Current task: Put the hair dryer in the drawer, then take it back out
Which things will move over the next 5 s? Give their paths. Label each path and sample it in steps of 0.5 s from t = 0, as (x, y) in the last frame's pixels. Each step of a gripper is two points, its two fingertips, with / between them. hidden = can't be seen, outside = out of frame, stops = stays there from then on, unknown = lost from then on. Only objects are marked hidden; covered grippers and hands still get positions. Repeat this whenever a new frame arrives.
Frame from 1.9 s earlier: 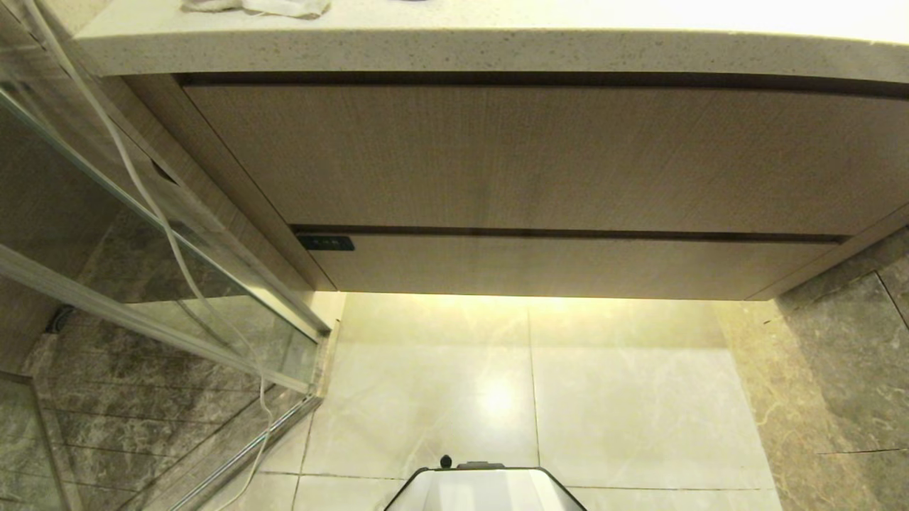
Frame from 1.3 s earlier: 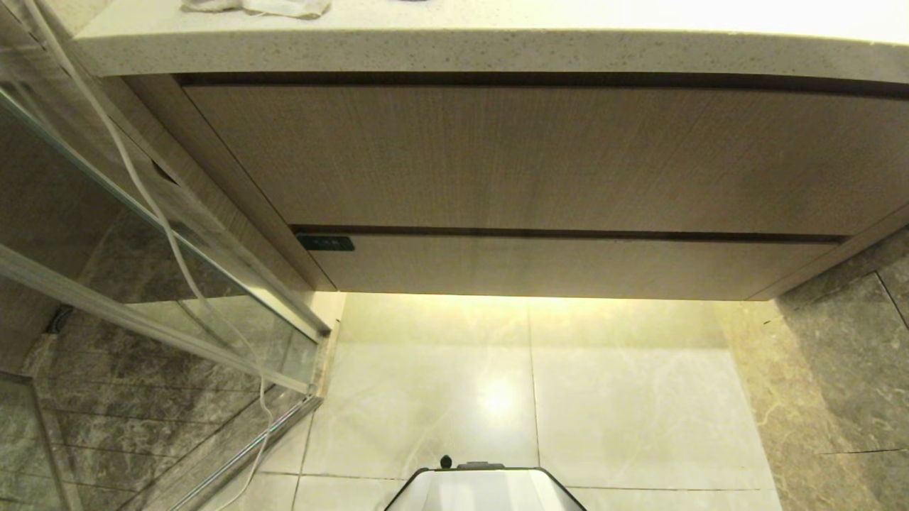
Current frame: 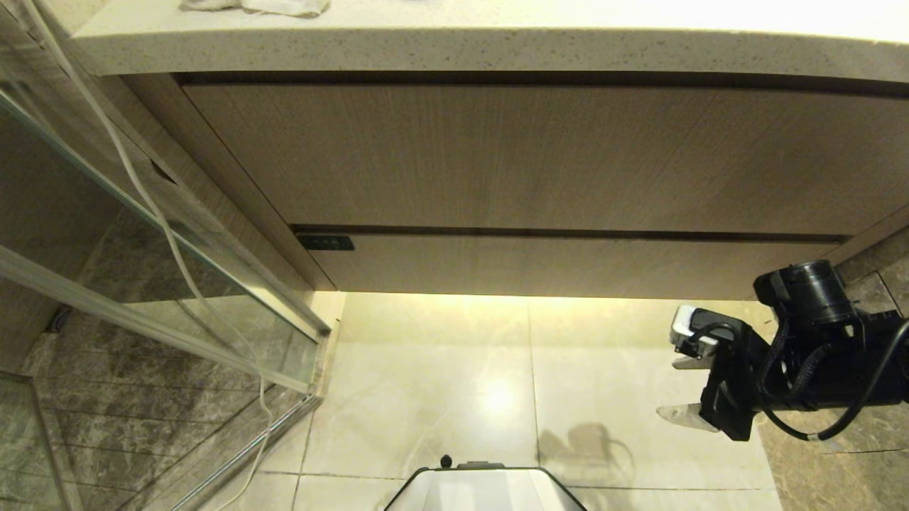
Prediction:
wide wooden drawer: (560, 265) (560, 265) (560, 265) (560, 265) (560, 265) (560, 265) (560, 265) (560, 265) (559, 274) (558, 286) (557, 298)
robot's right gripper: (657, 414)/(671, 366) (642, 322)/(654, 266) (635, 308)/(651, 251) (627, 299)/(645, 244) (618, 289)/(636, 236) (613, 282)/(632, 230) (612, 279)/(632, 228) (619, 293)/(636, 243) (624, 296)/(643, 246) (631, 324)/(644, 273) (636, 332)/(648, 280)

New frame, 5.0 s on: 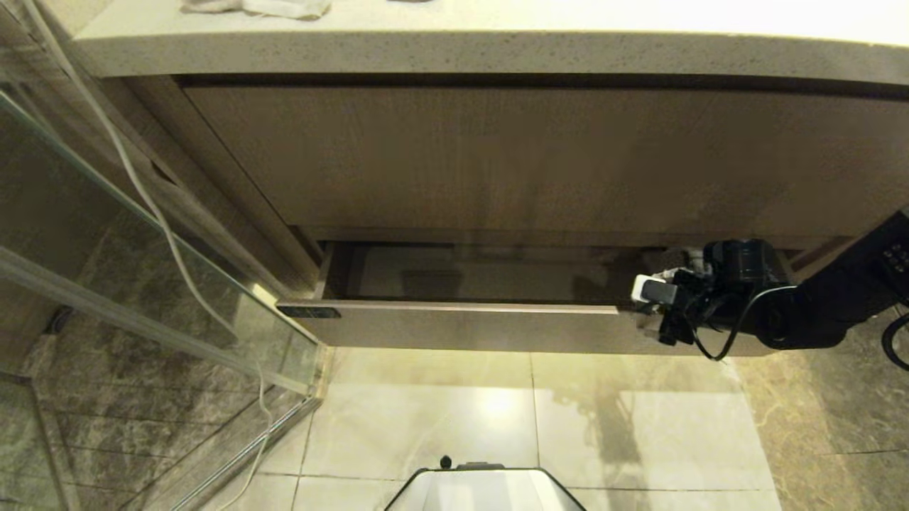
wide wooden drawer: (557, 298) (558, 306) (559, 315) (560, 335) (562, 354) (562, 365) stops
white hair dryer with cord: (687, 264) (696, 275) (705, 289) (719, 321) (729, 349) (734, 362) (734, 362) (734, 362) (736, 362) (739, 362) (746, 361)
robot's right gripper: (636, 332)/(648, 280) (655, 367)/(663, 311) (681, 371)/(702, 317) (749, 375)/(785, 341) (819, 343)/(820, 342) (798, 343)/(800, 343) (745, 357)/(775, 350) (720, 360)/(759, 349) (711, 364)/(754, 354) (716, 355)/(747, 349) (727, 352)/(745, 348)

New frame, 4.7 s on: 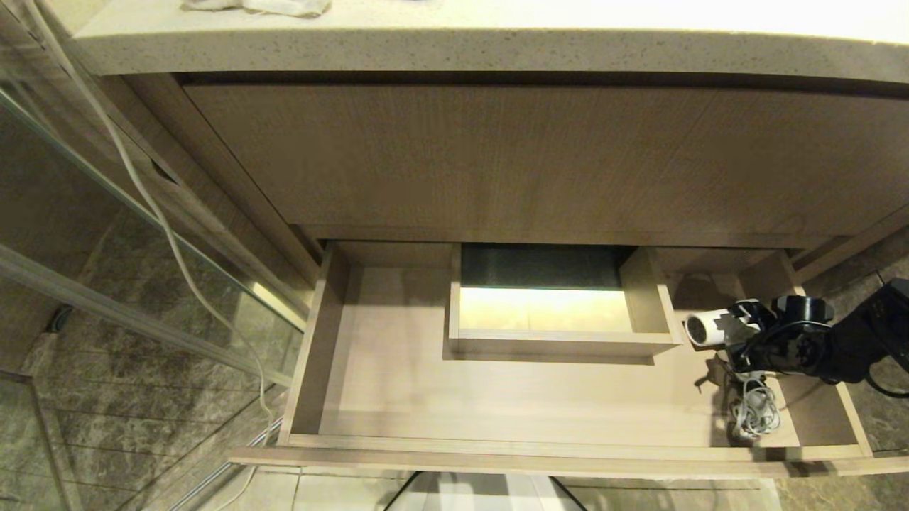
white hair dryer with cord: (740, 362) (750, 358) (766, 346) (804, 337) (844, 326) (869, 303) (895, 280) (905, 271) hidden hidden hidden
robot's right gripper: (721, 356)/(744, 351) (730, 348)/(749, 344) (745, 334)/(766, 330) (775, 329)/(798, 324) (814, 318)/(842, 313) (856, 310)/(890, 304) (900, 306)/outside outside outside outside outside

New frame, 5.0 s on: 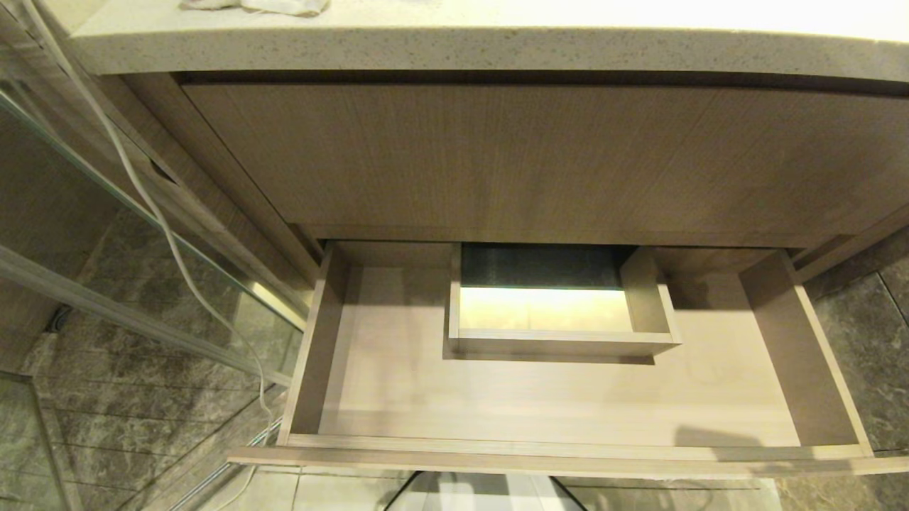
wide wooden drawer: (562, 365) (560, 369) (555, 376) (551, 380) (548, 384) (549, 406) (551, 434) (553, 456) (554, 466) (556, 476) (557, 483)

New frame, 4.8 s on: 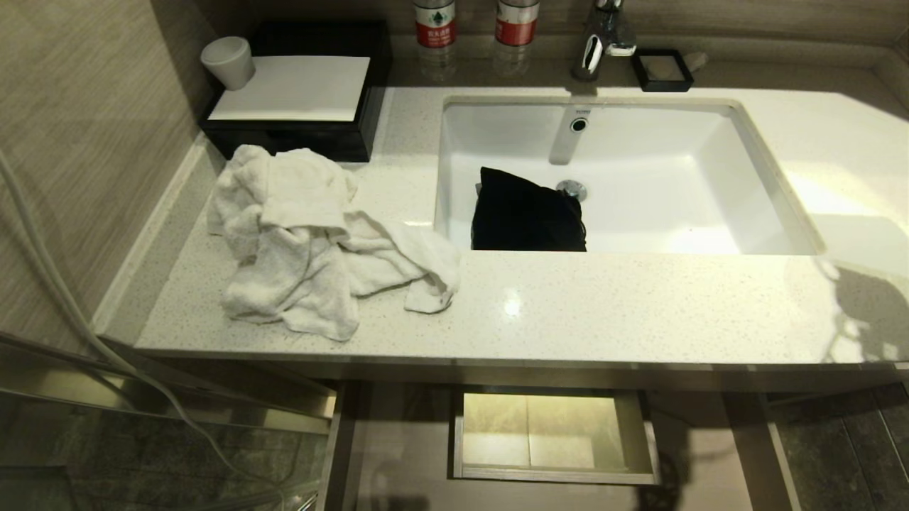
white hair dryer with cord: hidden (899, 145) (888, 153) (881, 184) stops
robot's right gripper: outside outside (900, 164)/outside (884, 199)/outside (906, 181)/outside outside outside outside outside outside outside

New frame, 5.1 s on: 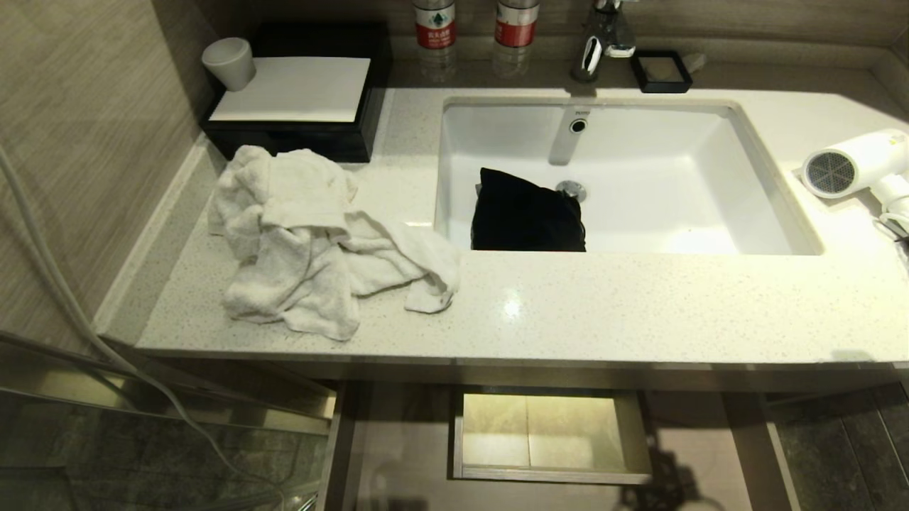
wide wooden drawer: (557, 483) (554, 463) (551, 435) (548, 402) (548, 383) (552, 379) (557, 372) (562, 368) (567, 370) stops
white hair dryer with cord: (881, 186) (865, 169) (842, 142) (817, 111) (820, 82) (840, 53) (864, 27) hidden hidden hidden hidden
robot's right gripper: outside outside outside outside outside outside outside outside outside (887, 427)/(890, 427) outside

